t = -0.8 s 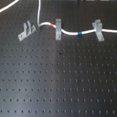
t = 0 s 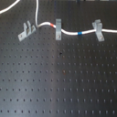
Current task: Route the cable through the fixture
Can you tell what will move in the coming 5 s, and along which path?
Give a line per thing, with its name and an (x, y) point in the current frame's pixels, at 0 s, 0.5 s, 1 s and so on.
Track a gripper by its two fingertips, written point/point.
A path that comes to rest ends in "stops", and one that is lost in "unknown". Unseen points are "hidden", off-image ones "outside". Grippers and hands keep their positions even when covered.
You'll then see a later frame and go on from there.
white cable with colored bands: (51, 24) (50, 24) (48, 23) (46, 23) (45, 24) (45, 24) (45, 24) (45, 23) (46, 23) stops
robot gripper: outside outside (35, 1)/(37, 1) (34, 8)/(37, 7) (30, 13)/(33, 12) (25, 17)/(28, 16) (24, 19)/(27, 18) (23, 19)/(26, 18) (23, 18)/(26, 18) (24, 18)/(27, 18) (25, 18)/(28, 18)

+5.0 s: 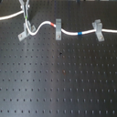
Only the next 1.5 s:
white cable with colored bands: (46, 22) (46, 22) (48, 23) (48, 24)
robot gripper: (25, 18)/(28, 18) (25, 22)/(28, 21) (23, 23)/(25, 22) (21, 22)/(23, 21)

